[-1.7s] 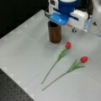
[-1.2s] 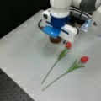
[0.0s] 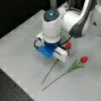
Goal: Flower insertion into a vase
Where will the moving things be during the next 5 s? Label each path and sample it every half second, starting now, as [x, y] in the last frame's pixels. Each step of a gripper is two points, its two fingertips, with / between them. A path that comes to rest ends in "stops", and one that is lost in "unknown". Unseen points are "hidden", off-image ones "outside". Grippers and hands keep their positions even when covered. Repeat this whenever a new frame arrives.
red tulip with narrow leaves: [58, 61] [58, 61] [58, 61] [58, 61] [58, 61] [58, 61] [57, 60] [57, 58] [57, 56] [57, 49] [57, 43]
gripper: [48, 53]/[58, 60] [50, 55]/[60, 62] [51, 56]/[61, 63] [51, 59]/[60, 65] [51, 59]/[60, 66] [52, 61]/[60, 66] [55, 63]/[56, 63] [55, 63]/[56, 63] [55, 58]/[56, 59] [55, 54]/[55, 54] [55, 46]/[56, 46]

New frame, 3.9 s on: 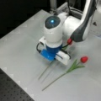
red tulip with narrow leaves: [57, 57] [57, 51] [57, 44] [57, 38] [59, 29] [61, 21] [63, 13] [64, 5] hidden hidden hidden
gripper: [55, 59]/[56, 59] [55, 55]/[55, 55] [55, 47]/[56, 48] [56, 39]/[57, 40] [59, 31]/[60, 31] [61, 25]/[61, 26] [62, 16]/[63, 16] [61, 8]/[62, 9] [60, 1]/[61, 1] outside outside

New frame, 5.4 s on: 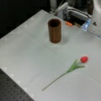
red tulip with narrow leaves: hidden [62, 1] [61, 1] [60, 3] [59, 6] [60, 8] [60, 11] [60, 12] stops
gripper: outside outside outside outside [61, 4]/[61, 4] [60, 12]/[60, 12] [57, 14]/[60, 16] [52, 13]/[62, 18] [49, 15]/[60, 20] [47, 25]/[59, 32] [50, 35]/[62, 42]

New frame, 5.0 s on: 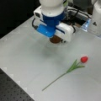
gripper: [50, 35]/[62, 42] [58, 43]/[70, 52] [61, 50]/[72, 58] [62, 55]/[74, 63] [62, 60]/[74, 67] [61, 63]/[73, 70] [61, 64]/[72, 71] [60, 65]/[71, 73] [60, 67]/[70, 75] [60, 68]/[70, 76] [64, 72]/[70, 77]

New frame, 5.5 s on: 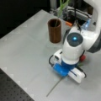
red tulip with spread leaves: [68, 73] [65, 65] [64, 57] [66, 39] [68, 20] [70, 7] [69, 0] hidden hidden hidden hidden
gripper: [66, 74]/[67, 75] [63, 70]/[63, 71] [63, 58]/[64, 58] [64, 43]/[65, 44] [68, 19]/[69, 19] [69, 9]/[70, 9] outside outside outside outside outside

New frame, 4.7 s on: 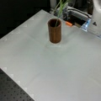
red tulip with spread leaves: hidden hidden hidden [59, 2] [58, 5] [58, 9] [60, 14] [63, 18] [64, 19] stops
gripper: outside outside outside outside [59, 0]/[60, 1] [58, 10]/[58, 10] [55, 16]/[56, 16] [52, 18]/[56, 20] [48, 15]/[58, 21] [46, 16]/[58, 22] [46, 19]/[57, 25]

